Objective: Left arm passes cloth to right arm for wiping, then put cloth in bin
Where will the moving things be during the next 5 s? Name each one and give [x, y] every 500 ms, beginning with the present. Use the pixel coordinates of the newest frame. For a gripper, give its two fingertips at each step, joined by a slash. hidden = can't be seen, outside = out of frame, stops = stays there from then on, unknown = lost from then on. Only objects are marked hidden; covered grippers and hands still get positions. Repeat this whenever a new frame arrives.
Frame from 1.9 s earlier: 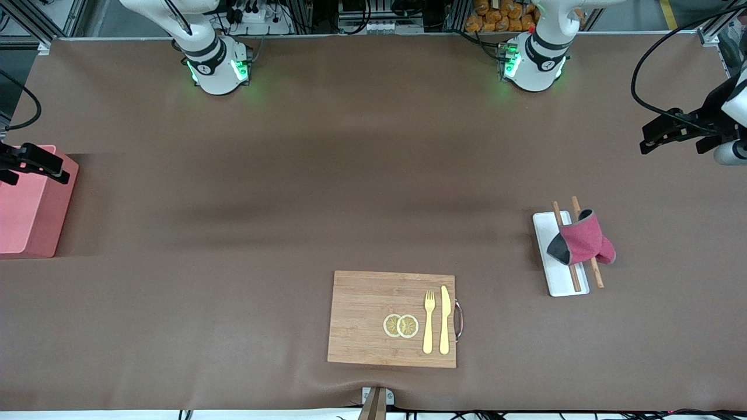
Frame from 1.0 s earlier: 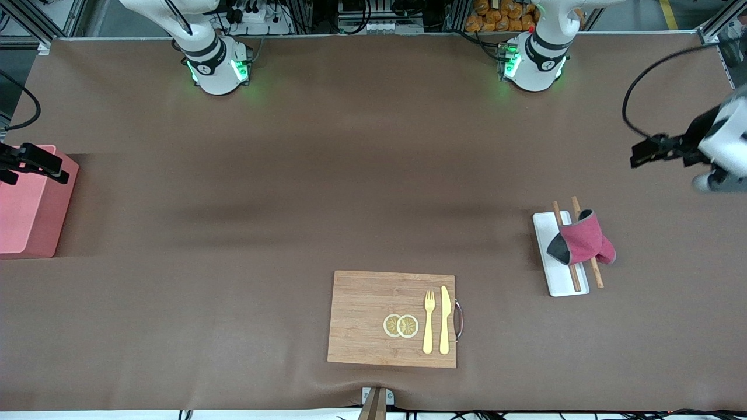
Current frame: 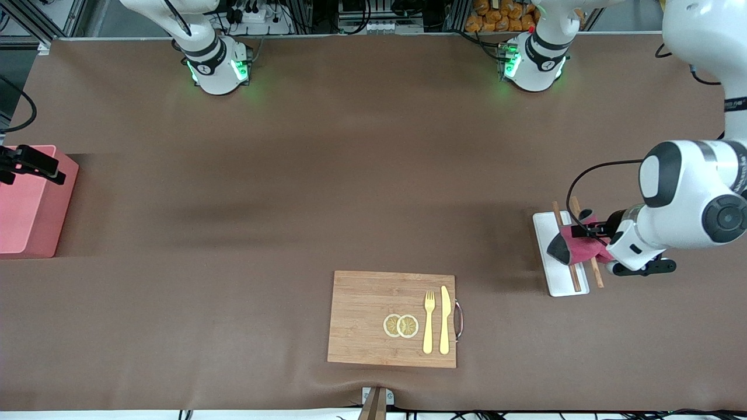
pink and grey cloth: [582, 240] [580, 240] [579, 243] [567, 242] [483, 223] [383, 216] [296, 209] [281, 202] [279, 196] stops
robot's left gripper: [575, 233]/[611, 230] [573, 236]/[598, 234] [586, 237]/[589, 236] [579, 234]/[582, 234] [486, 209]/[489, 209] [374, 203]/[377, 202] [300, 196]/[302, 195] [282, 190]/[284, 189] [275, 186]/[277, 185] stops
robot's right gripper: [15, 180]/[62, 180] [16, 180]/[62, 181] [18, 178]/[64, 180] [39, 168]/[79, 176] [104, 150]/[133, 170] [175, 165]/[193, 195] [225, 187]/[238, 220] [258, 192]/[269, 227] [267, 181]/[280, 214] [278, 178]/[289, 206] [288, 188]/[291, 193]

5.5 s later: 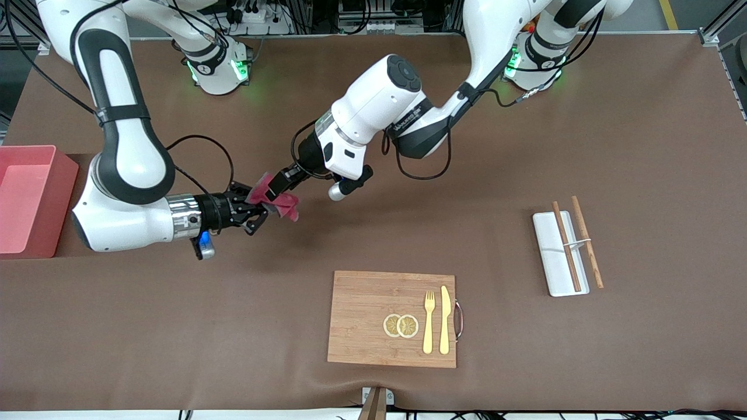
pink and grey cloth: [271, 198] [241, 229] [199, 251] [190, 258] [192, 260] [193, 262] [198, 256] [203, 247] [115, 243] [35, 237] [4, 229]
robot's left gripper: [269, 197]/[286, 186] [320, 204]/[350, 187] [442, 223]/[479, 206] [538, 222]/[579, 212] [578, 209]/[622, 201] [589, 204]/[633, 196] [603, 188]/[648, 180] [610, 179]/[656, 170] [622, 166]/[668, 156] stops
robot's right gripper: [278, 199]/[280, 203] [265, 243]/[267, 245] [213, 261]/[215, 263] [112, 270]/[116, 270] [78, 281]/[83, 280] [171, 272]/[175, 272] [254, 257]/[257, 259] [222, 251]/[226, 252] [110, 254]/[114, 254] [19, 241]/[24, 240] outside

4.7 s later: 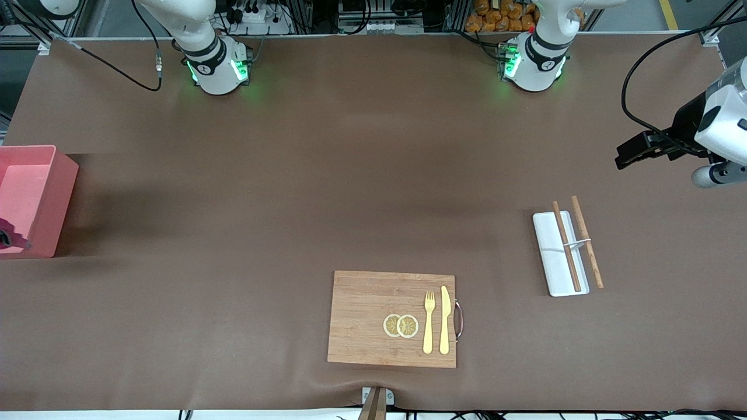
robot's left gripper: [620, 165]/[666, 156] [617, 164]/[664, 155] [617, 160]/[665, 152] [621, 156]/[670, 149] [630, 162]/[680, 155] [631, 154]/[680, 147] [630, 149]/[679, 141] stops
robot's right gripper: outside outside outside outside outside/[26, 242] [58, 249]/[96, 252] [81, 218]/[119, 226] [61, 180]/[100, 189] [45, 179]/[85, 187] [32, 176]/[75, 184] [32, 175]/[75, 182]

